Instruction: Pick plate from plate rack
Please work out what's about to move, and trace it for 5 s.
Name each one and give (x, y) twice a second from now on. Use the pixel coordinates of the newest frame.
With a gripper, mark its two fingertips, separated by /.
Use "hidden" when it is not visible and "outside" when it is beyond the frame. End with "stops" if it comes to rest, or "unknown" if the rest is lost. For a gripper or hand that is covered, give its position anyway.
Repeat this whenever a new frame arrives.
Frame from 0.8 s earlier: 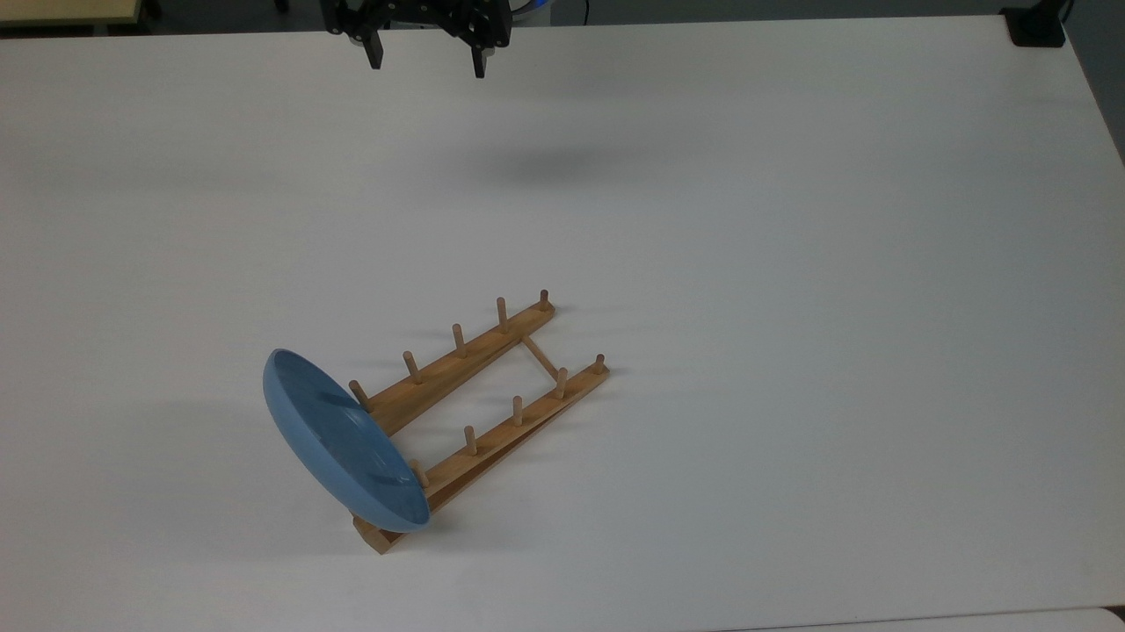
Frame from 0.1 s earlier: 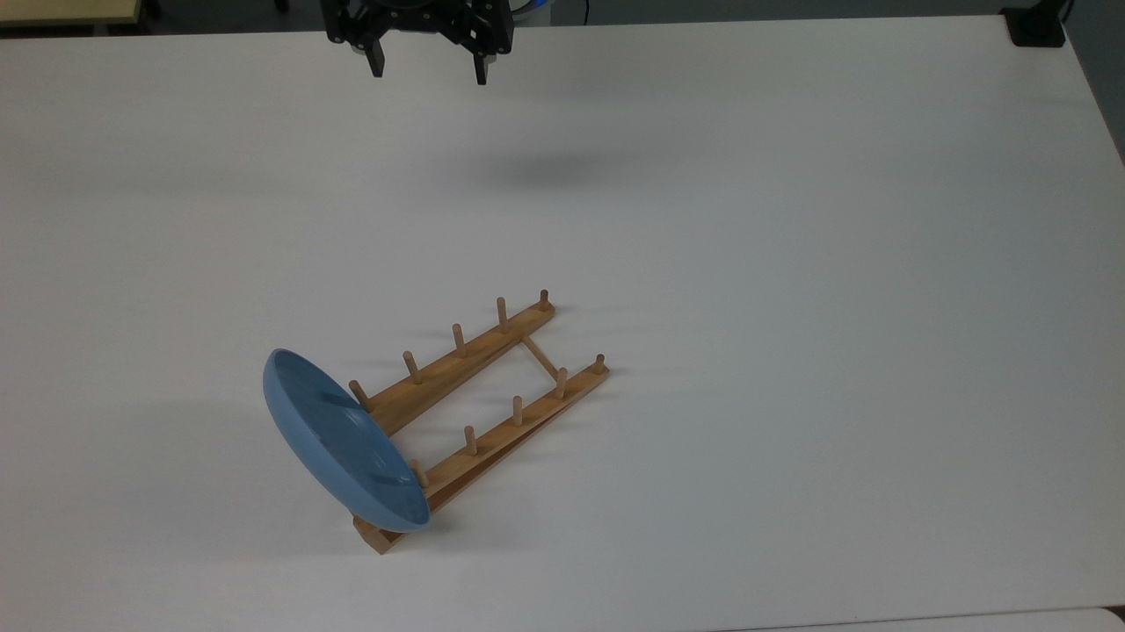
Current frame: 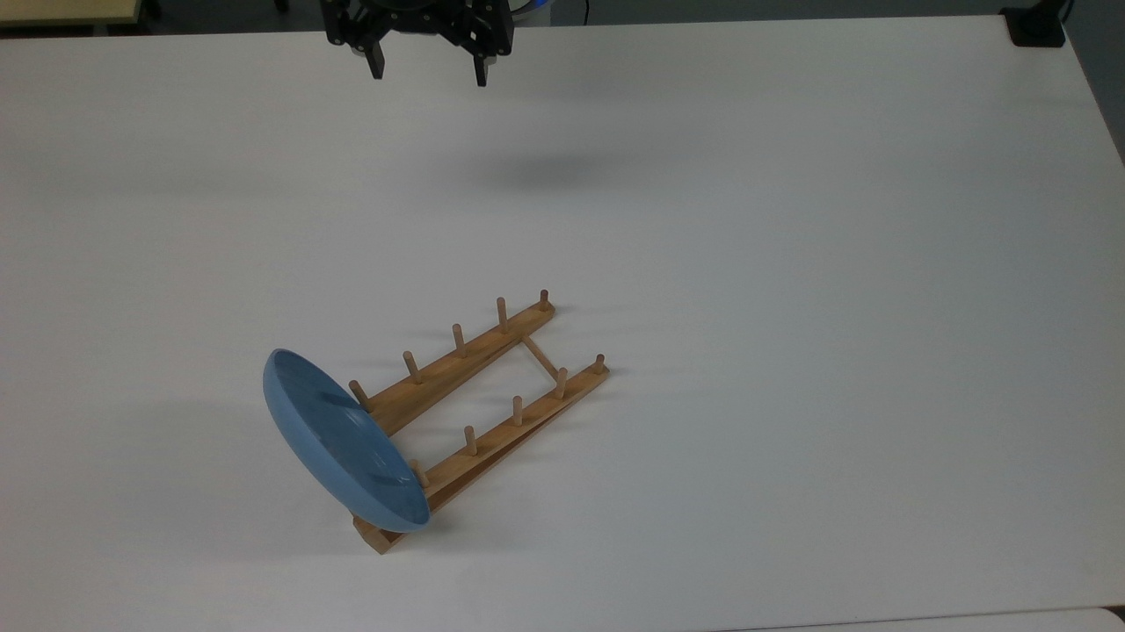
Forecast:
blue plate: (345, 441) (345, 441) (345, 441) (345, 441) (345, 441) (345, 441) (345, 442) (342, 445) (328, 442) (307, 420) (282, 340)
gripper: (384, 75)/(479, 81) (352, 144)/(453, 154) (239, 202)/(362, 225) (237, 312)/(351, 324) (237, 369)/(323, 374) (226, 392)/(299, 394) (245, 401)/(278, 402) (258, 402)/(265, 402) (240, 395)/(248, 395) (220, 365)/(229, 366) (159, 253)/(170, 256)

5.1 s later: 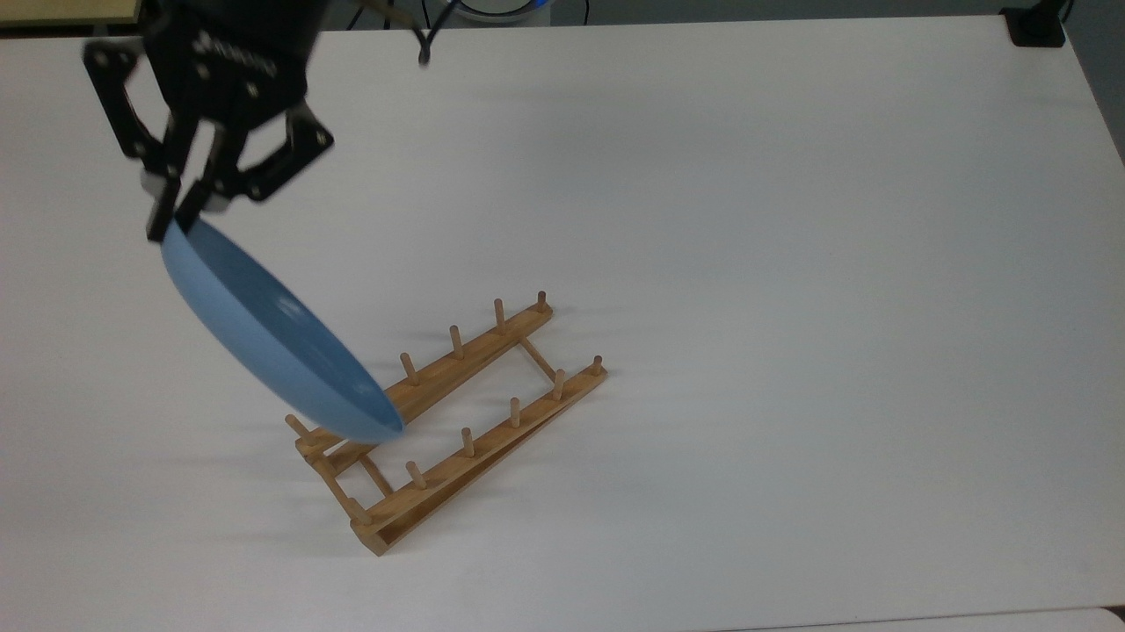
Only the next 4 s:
blue plate: (279, 330) (339, 266) (382, 210) (385, 199) (353, 223) (334, 235) (325, 234) stops
gripper: (156, 239)/(167, 242) (213, 206)/(222, 207) (285, 182)/(291, 181) (303, 188)/(308, 187) (268, 210)/(272, 210) (253, 231)/(258, 231) (202, 215)/(244, 215) (243, 145)/(329, 148) (323, 86)/(419, 80)

